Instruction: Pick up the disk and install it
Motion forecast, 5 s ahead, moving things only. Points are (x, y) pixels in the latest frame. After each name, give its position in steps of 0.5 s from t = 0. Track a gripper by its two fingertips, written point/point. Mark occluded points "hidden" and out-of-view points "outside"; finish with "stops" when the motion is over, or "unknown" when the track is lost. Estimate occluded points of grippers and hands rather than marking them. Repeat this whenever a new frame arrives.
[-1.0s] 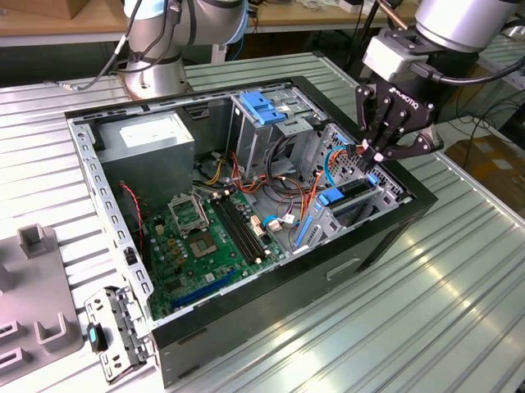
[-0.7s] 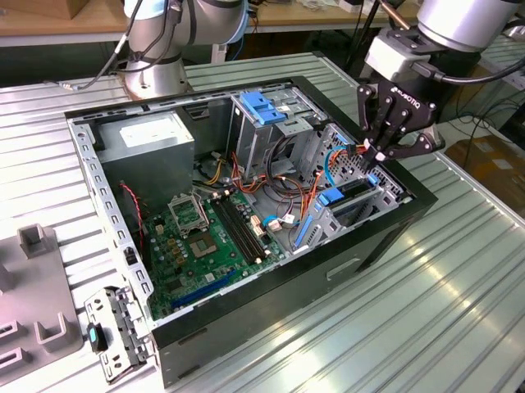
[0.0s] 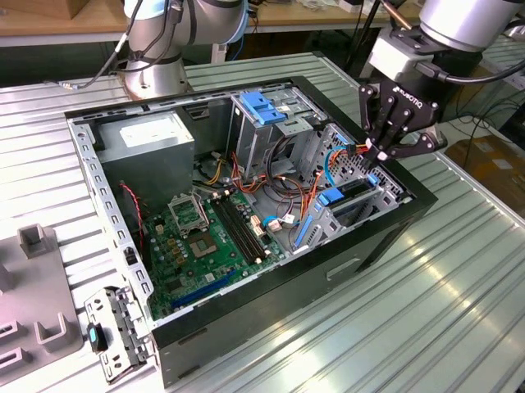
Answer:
gripper: (371, 163)/(371, 163) (371, 163)/(371, 163) (373, 162)/(373, 163) (374, 162)/(374, 162) (374, 161)/(374, 162) (374, 161)/(375, 162) (376, 160)/(376, 161) (378, 160)/(379, 160) stops

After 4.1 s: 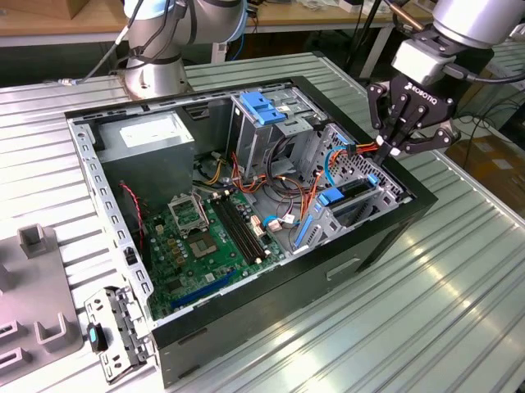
gripper: (381, 158)/(381, 159) (381, 158)/(382, 159) (382, 158)/(382, 158) (382, 158)/(382, 158) (385, 156)/(385, 157) (386, 156)/(387, 156) (388, 155)/(388, 155) (389, 153)/(390, 153) stops

